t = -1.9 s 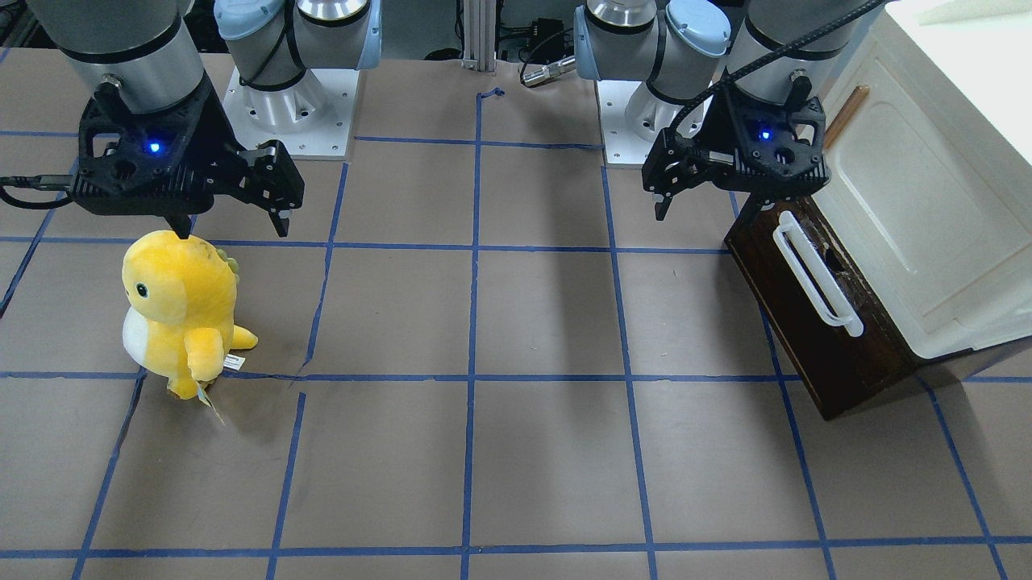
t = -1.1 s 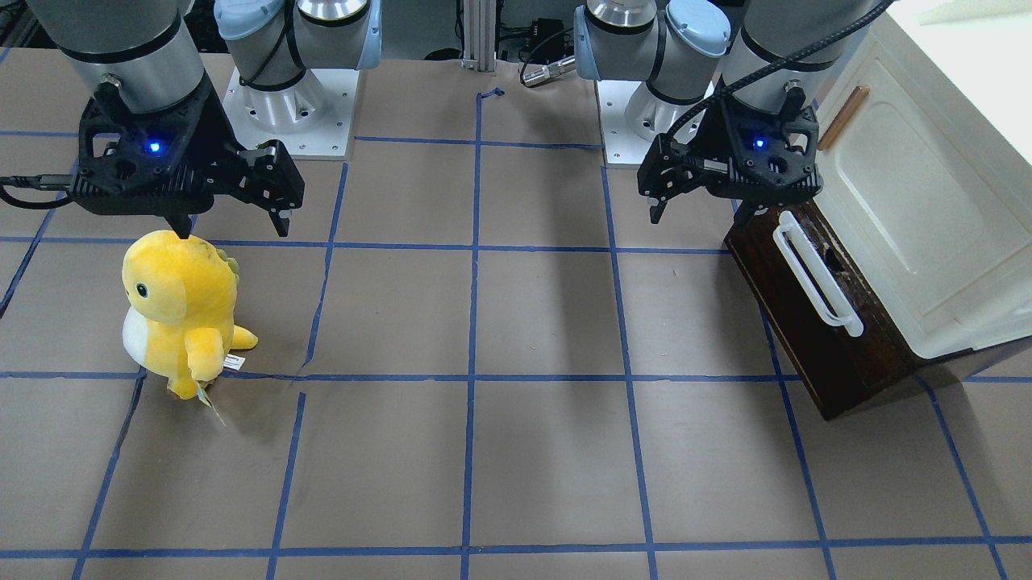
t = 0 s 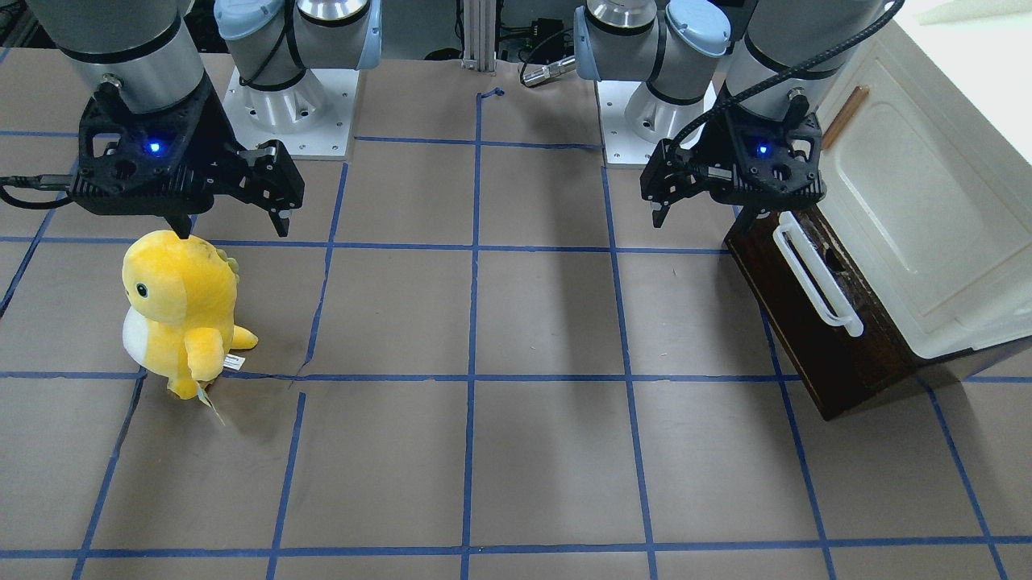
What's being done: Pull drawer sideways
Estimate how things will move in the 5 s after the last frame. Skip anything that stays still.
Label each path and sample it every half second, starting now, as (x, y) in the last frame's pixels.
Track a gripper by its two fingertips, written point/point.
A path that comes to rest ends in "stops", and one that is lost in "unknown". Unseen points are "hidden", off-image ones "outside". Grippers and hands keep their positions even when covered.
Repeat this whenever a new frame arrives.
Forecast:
robot's left gripper: (734, 230)/(659, 225) (731, 233)/(656, 228) (727, 240)/(654, 236) (761, 245)/(686, 249) (769, 264)/(698, 278) (783, 275)/(717, 295) (784, 273)/(725, 302) (805, 266)/(747, 297) (811, 269)/(755, 298) (814, 275)/(767, 299) (818, 275)/(774, 297)

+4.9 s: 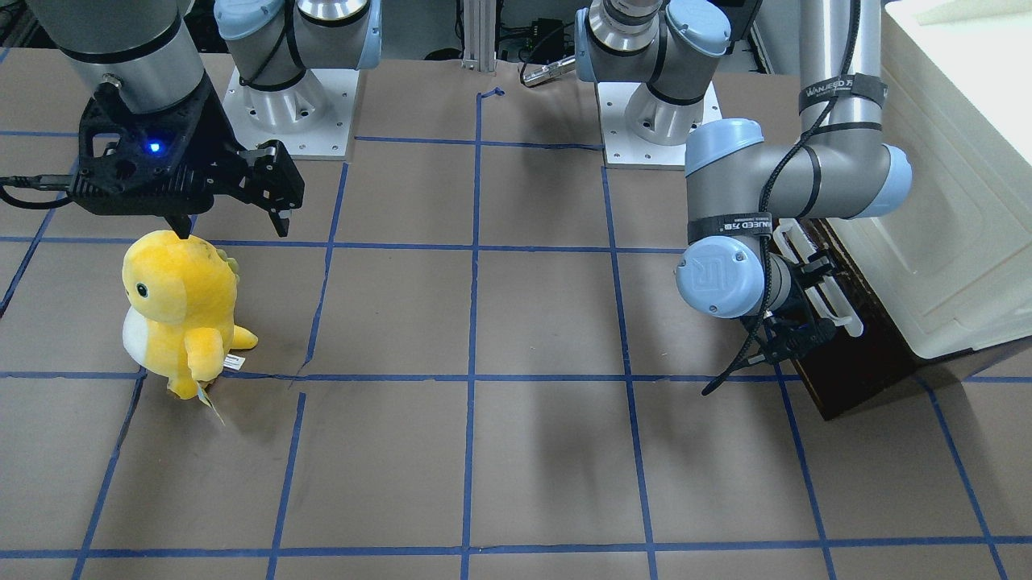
robot's left gripper: (817, 276)/(773, 298) (815, 277)/(773, 299) (815, 275)/(774, 296) (809, 274)/(777, 290) (808, 273)/(780, 287) (808, 272)/(782, 285) (808, 272)/(785, 284) (813, 269)/(789, 281) (817, 269)/(795, 281) stops

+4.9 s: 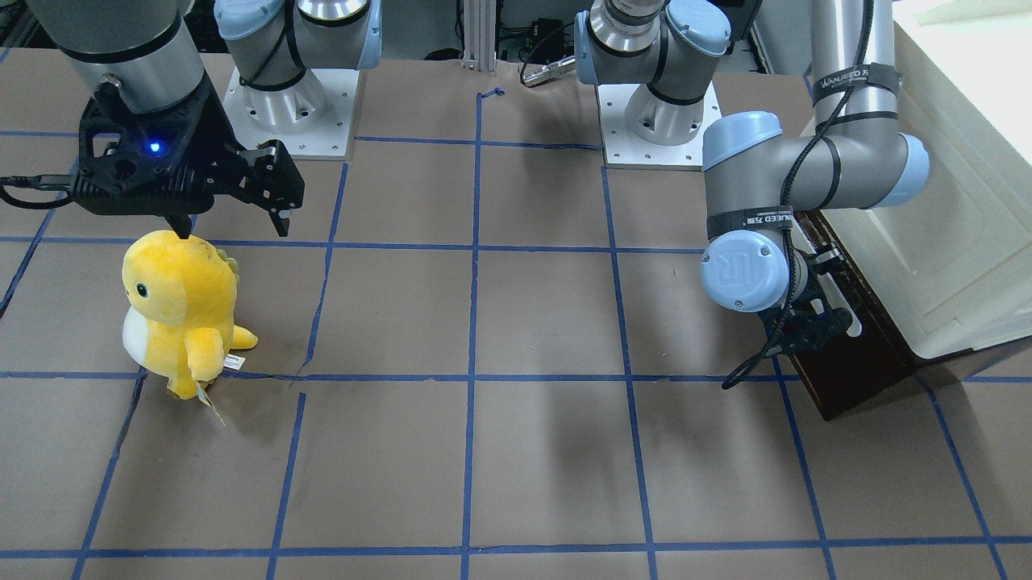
dark wooden drawer with white handle: (909, 272) (906, 273) (901, 275) (894, 276) (881, 279) (864, 282) (847, 284) (836, 287) (830, 289) stops
robot's left gripper: (809, 274)/(798, 280) (807, 275)/(797, 280) (800, 278)/(791, 283) (794, 279)/(785, 284) (785, 284)/(775, 289) (769, 286)/(759, 291) (749, 286)/(739, 290) (735, 289)/(725, 293) (733, 291)/(723, 295) stops

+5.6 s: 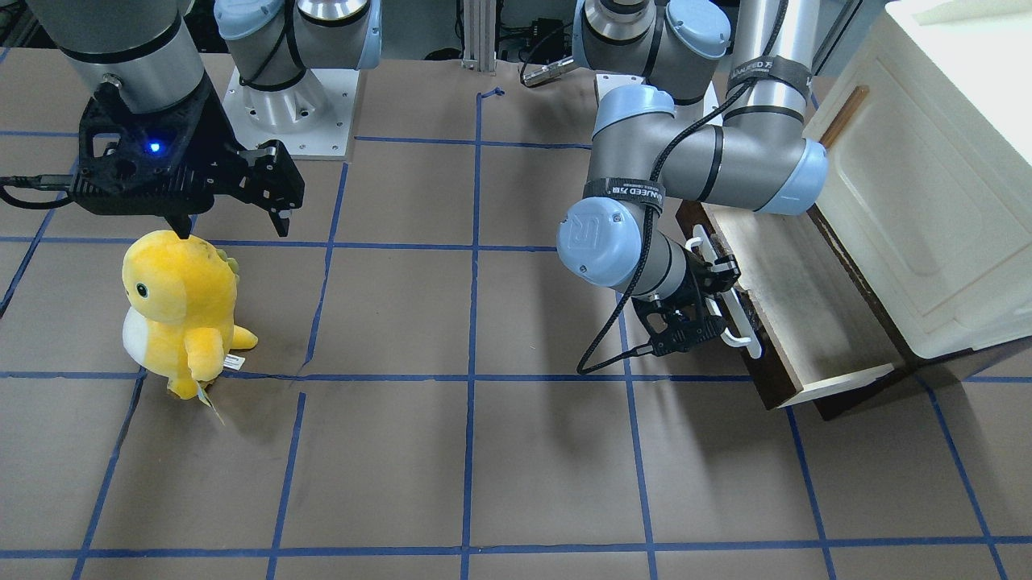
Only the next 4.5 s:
dark wooden drawer with white handle: (814, 292) (806, 294) (798, 296) stops
robot's left gripper: (717, 295)/(707, 299) (708, 296)/(698, 301) (700, 298)/(691, 302) (708, 294)/(682, 305) (724, 281)/(662, 303) (694, 265)/(624, 286) (672, 252)/(596, 258) (719, 245)/(641, 246) (735, 225)/(657, 222) (743, 219)/(665, 220)

